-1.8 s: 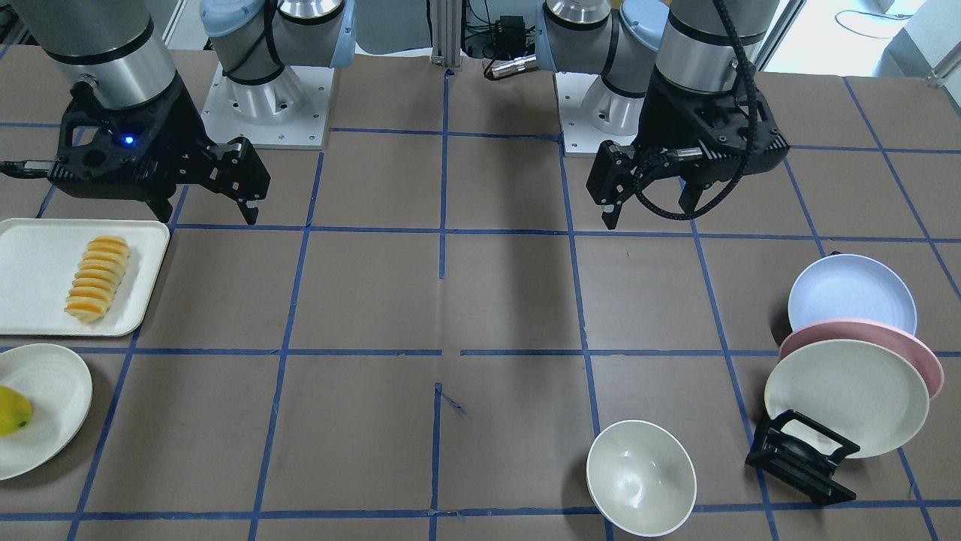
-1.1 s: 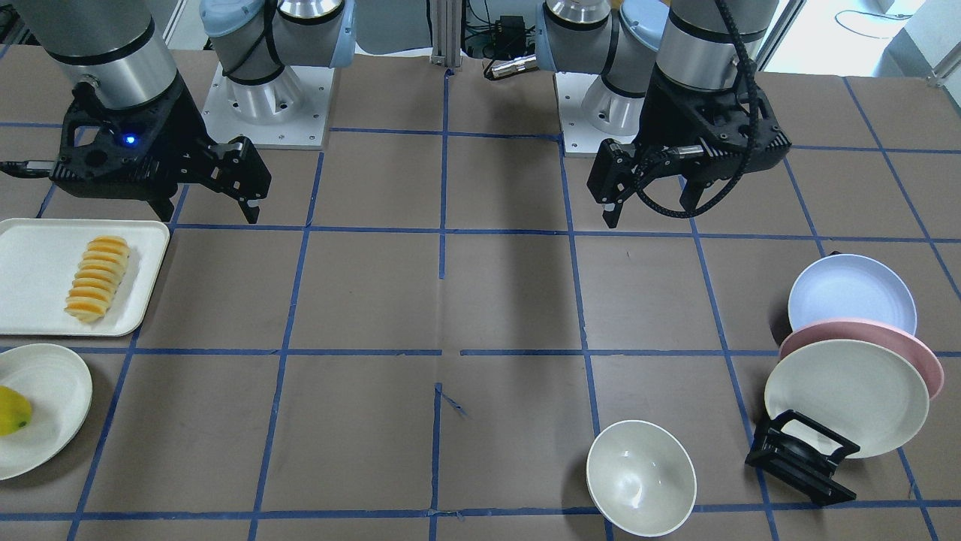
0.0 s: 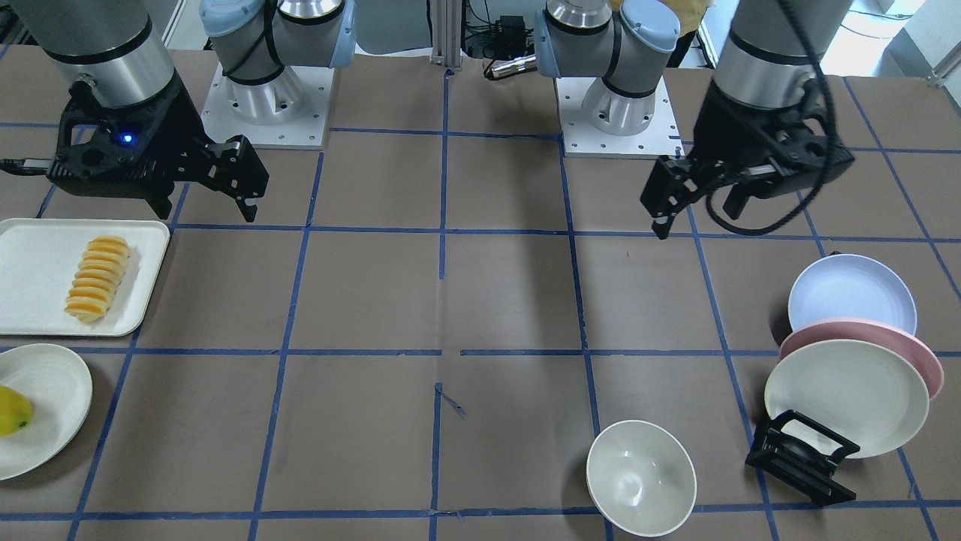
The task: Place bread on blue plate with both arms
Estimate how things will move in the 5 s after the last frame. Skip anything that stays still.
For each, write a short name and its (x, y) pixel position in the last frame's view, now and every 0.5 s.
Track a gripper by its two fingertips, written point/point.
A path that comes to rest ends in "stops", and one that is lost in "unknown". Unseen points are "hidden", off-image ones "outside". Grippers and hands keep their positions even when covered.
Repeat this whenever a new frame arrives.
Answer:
blue plate: (853, 298) (853, 298) (853, 298) (853, 298) (853, 298) (853, 298) (853, 298) (860, 297) (873, 297) (885, 296) (859, 294)
robot's left gripper: (724, 215)/(659, 233) (841, 218)/(800, 253) (885, 212)/(864, 253) (906, 232)/(882, 273) (912, 250)/(888, 289) (897, 260)/(882, 286) (888, 263)/(876, 282) (888, 268)/(880, 282) (889, 275)/(889, 275) (914, 256)/(914, 256) (959, 200)/(959, 200)

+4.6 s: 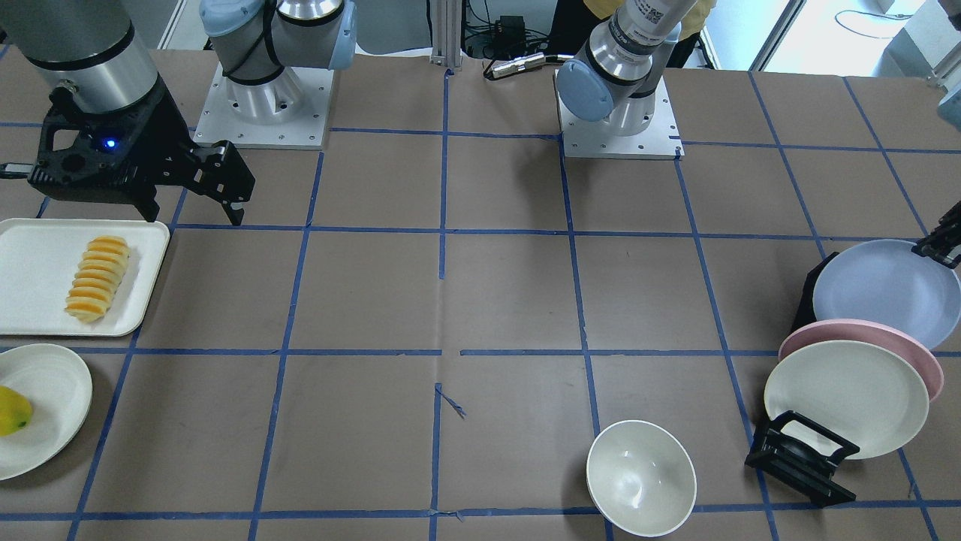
blue plate: (887, 296) (853, 293) (818, 291) (760, 300) (617, 352) (518, 374) (453, 371) stops
ridged yellow bread: (98, 278) (98, 278) (98, 278) (98, 278) (98, 278) (98, 278) (98, 278) (81, 272) (63, 265) (180, 291) (306, 319)
robot's left gripper: (919, 250)/(919, 250) outside (930, 160)/(930, 160) (810, 264)/(810, 264) (673, 322)/(673, 322) (547, 343)/(547, 343) (496, 339)/(496, 339) (527, 341)/(509, 349) (560, 337)/(505, 357) (575, 296)/(504, 297) (597, 206)/(524, 206)
robot's right gripper: (236, 219)/(158, 215) (235, 219)/(157, 215) (197, 225)/(119, 223) (111, 234)/(43, 235) (123, 262)/(66, 260) (119, 278)/(63, 276) (126, 283)/(73, 285) (106, 287)/(87, 288) (73, 276)/(61, 276) (154, 299)/(144, 300) (297, 333)/(288, 333)

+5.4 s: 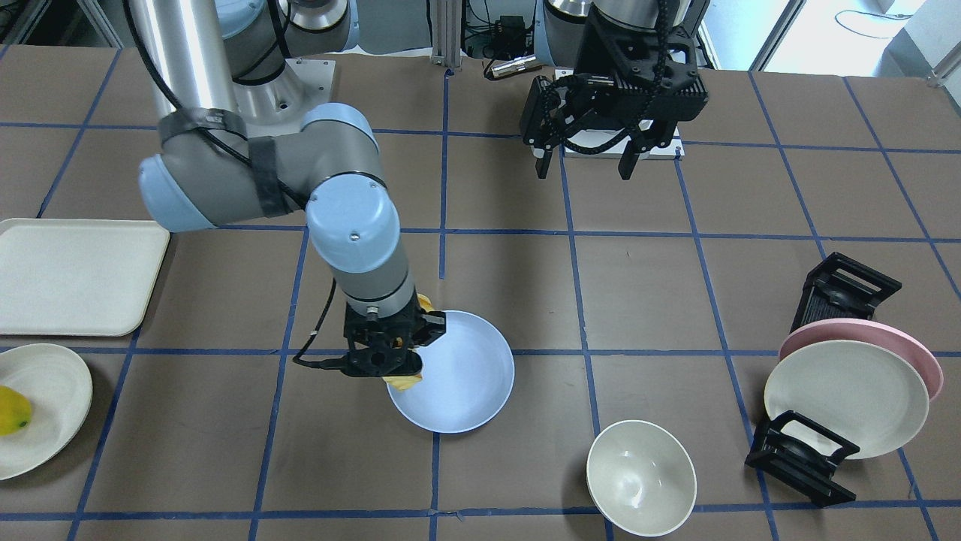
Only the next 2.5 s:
ridged yellow bread: (411, 343) (424, 353) (437, 364) (443, 370) stops
robot's left gripper: (621, 176)/(546, 175) (692, 183)/(617, 187) (678, 185)/(608, 194) (679, 206)/(603, 205) (673, 214)/(598, 209) (680, 214)/(604, 211)
robot's right gripper: (409, 348)/(400, 349) (449, 356)/(437, 356) (470, 371)/(422, 371) (435, 358)/(374, 358) (309, 255)/(232, 255) (277, 204)/(197, 209)

